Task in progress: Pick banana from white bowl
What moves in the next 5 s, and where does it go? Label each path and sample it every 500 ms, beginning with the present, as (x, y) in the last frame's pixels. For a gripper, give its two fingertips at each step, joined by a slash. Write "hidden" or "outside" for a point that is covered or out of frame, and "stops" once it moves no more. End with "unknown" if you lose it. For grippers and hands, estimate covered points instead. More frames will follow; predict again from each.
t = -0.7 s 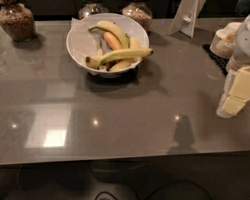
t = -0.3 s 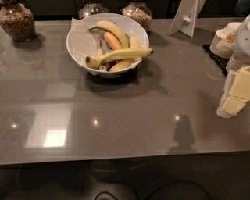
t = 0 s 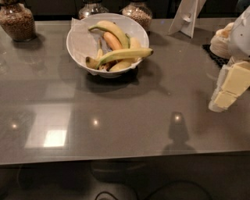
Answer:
robot gripper with cream fingers: (216, 109)/(214, 103) (185, 86)/(183, 79) (157, 71)/(156, 64) (139, 63)/(139, 56) (135, 64)/(135, 56) (125, 60)/(126, 51) (122, 61)/(123, 50) (121, 64)/(122, 52) (121, 66)/(122, 53) (122, 65)/(123, 52) (125, 61)/(125, 53)

